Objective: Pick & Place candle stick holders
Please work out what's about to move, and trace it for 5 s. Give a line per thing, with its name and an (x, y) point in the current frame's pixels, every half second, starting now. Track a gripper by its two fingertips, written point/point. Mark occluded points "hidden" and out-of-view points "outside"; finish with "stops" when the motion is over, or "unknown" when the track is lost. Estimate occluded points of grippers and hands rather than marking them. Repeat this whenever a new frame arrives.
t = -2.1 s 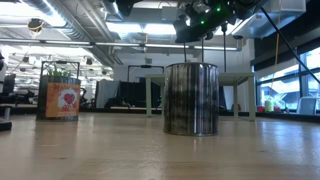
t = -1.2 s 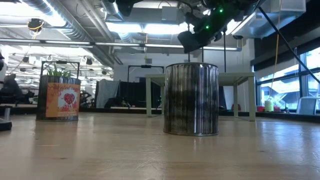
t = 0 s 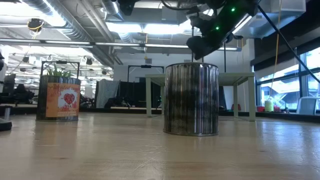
black candlestick holder: (193, 45) (193, 45) (193, 45) (193, 45) (187, 46) (182, 47) stops
robot's left gripper: outside (170, 28)/(171, 26) (189, 47)/(191, 45) (193, 54)/(196, 52) (191, 52)/(191, 51) (184, 54)/(184, 54) (184, 56)/(184, 56) (184, 55)/(184, 55) (185, 56)/(186, 55) (184, 56)/(185, 56) (185, 50)/(186, 50)
robot's right gripper: (196, 59)/(199, 57) (216, 22)/(218, 23) (233, 18)/(234, 19) stops

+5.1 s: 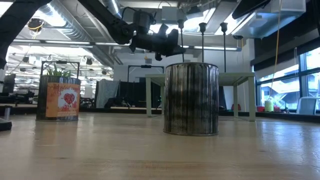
robot's left gripper: (185, 51)/(185, 51) (186, 54)/(186, 54) (188, 55)/(188, 55) (186, 56)/(187, 56) (186, 56)/(188, 55) (178, 52)/(181, 49) (139, 26)/(139, 21) (81, 36)/(74, 28) (22, 63)/(5, 52) (9, 40)/outside outside
robot's right gripper: (233, 17)/(234, 19) (233, 17)/(233, 18) (232, 15)/(232, 17) (231, 14)/(231, 16) (231, 14)/(231, 16) (231, 15)/(231, 16) (231, 14)/(231, 16) (219, 6)/(220, 8) (212, 5)/(212, 7) (208, 4)/(208, 6) (206, 4)/(206, 6)

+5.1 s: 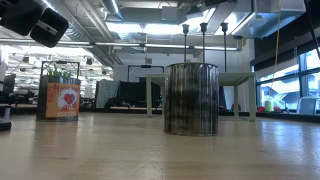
black candlestick holder: (4, 124) (2, 79) (50, 40) (136, 23) (157, 37) (159, 47) (161, 50) (160, 50) (162, 50) (165, 48) (166, 46)
robot's left gripper: outside outside outside outside (163, 29)/(163, 29) (166, 44)/(166, 44) (165, 44)/(165, 44) (165, 45)/(165, 44) (168, 49)/(169, 49) (172, 44)/(172, 44) (173, 42)/(174, 42)
robot's right gripper: (206, 3)/(206, 5) (206, 3)/(206, 5) outside/(203, 0) stops

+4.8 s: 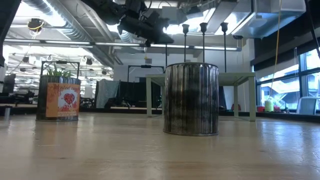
robot's left gripper: (174, 41)/(174, 41) (174, 43)/(174, 43) (174, 45)/(174, 45) (174, 47)/(174, 46) (173, 47)/(175, 46) (167, 50)/(170, 48) (147, 32)/(148, 30) (116, 39)/(114, 34) (77, 74)/(75, 69) (65, 83)/(62, 80) (62, 84)/(62, 82)

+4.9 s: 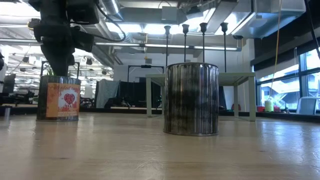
candle tin with orange label: (58, 98) (58, 98) (86, 73) (136, 45) (158, 51) (159, 58) (162, 61) (164, 61) stops
ribbed silver tin: (191, 99) (191, 99) (191, 99) (191, 99) (191, 99) (191, 99) (191, 99) (191, 99) (189, 99) (187, 99) (184, 99)
robot's left gripper: (64, 84)/(63, 82) (61, 89)/(61, 89) (84, 73)/(84, 73) (134, 33)/(134, 33) (153, 51)/(153, 51) (153, 57)/(154, 57) (155, 57)/(156, 56) (159, 53)/(160, 53) (148, 20)/(149, 19) (147, 18)/(147, 16) (144, 33)/(144, 32)
robot's right gripper: outside outside outside outside outside outside outside outside outside (202, 6)/(197, 11) (217, 51)/(208, 59)

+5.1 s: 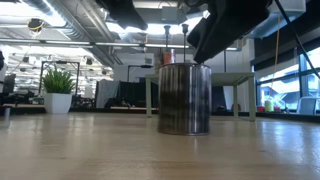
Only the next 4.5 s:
ribbed silver tin: (184, 99) (181, 99) (181, 99) (188, 97) (196, 78) (195, 52) (195, 49) (196, 58) stops
robot's left gripper: (147, 30)/(146, 29) (149, 27)/(148, 26) (148, 28)/(148, 27) (143, 26)/(143, 24) (131, 39)/(131, 38) stops
robot's right gripper: (208, 54)/(200, 61) (197, 54)/(190, 59) (199, 69)/(191, 71) (198, 71)/(197, 71) (203, 50)/(202, 50) (201, 25)/(201, 25) (195, 40)/(195, 40) (195, 46)/(195, 46) stops

